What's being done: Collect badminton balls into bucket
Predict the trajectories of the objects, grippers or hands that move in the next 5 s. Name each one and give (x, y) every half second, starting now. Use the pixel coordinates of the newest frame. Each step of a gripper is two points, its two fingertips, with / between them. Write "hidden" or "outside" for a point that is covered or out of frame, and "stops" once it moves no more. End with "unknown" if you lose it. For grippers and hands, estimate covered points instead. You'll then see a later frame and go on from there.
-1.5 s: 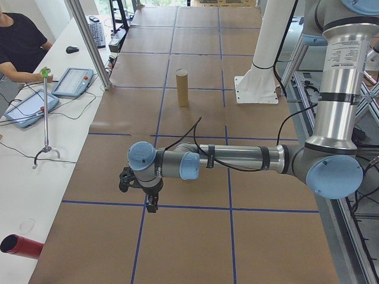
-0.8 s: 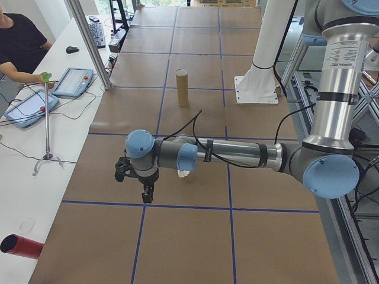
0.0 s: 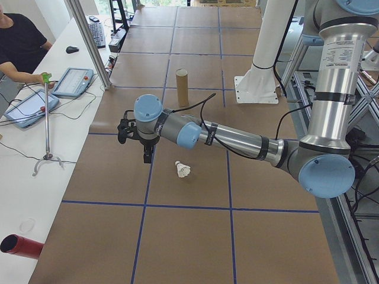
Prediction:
black robot gripper: (147, 163)/(149, 160) (159, 172)/(161, 169) (171, 182)/(174, 179) (178, 185)/(182, 182) (179, 181)/(183, 178) (180, 177)/(185, 175) (181, 174)/(185, 172) (180, 157)/(184, 156) (180, 128)/(184, 126) (179, 98)/(183, 97) (177, 74)/(181, 73)

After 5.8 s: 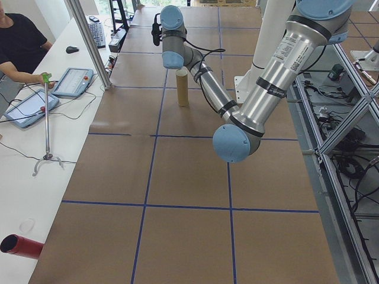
white shuttlecock: hidden hidden hidden (180, 44) (182, 47) (183, 51) (181, 54) (180, 58) (180, 62) (181, 66) (181, 71)
black robot gripper: (169, 46)/(173, 44) (171, 44)/(175, 43) (175, 43)/(178, 42) (180, 42)/(181, 41) (182, 46)/(183, 44) (183, 50)/(184, 47) (182, 53)/(182, 50) (182, 57)/(181, 54) (181, 60)/(182, 57) (181, 62)/(183, 59) (181, 63)/(186, 60)

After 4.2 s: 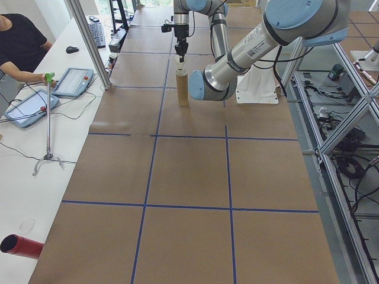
white shuttlecock: (180, 63) (181, 68) (182, 73) stops
black robot gripper: (181, 62)/(182, 59) (181, 63)/(185, 59) (181, 64)/(187, 60) (168, 85)/(177, 78) (154, 107)/(167, 96) (141, 128)/(156, 114) (145, 170)/(155, 162) (149, 204)/(154, 201) (151, 209)/(154, 205) stops

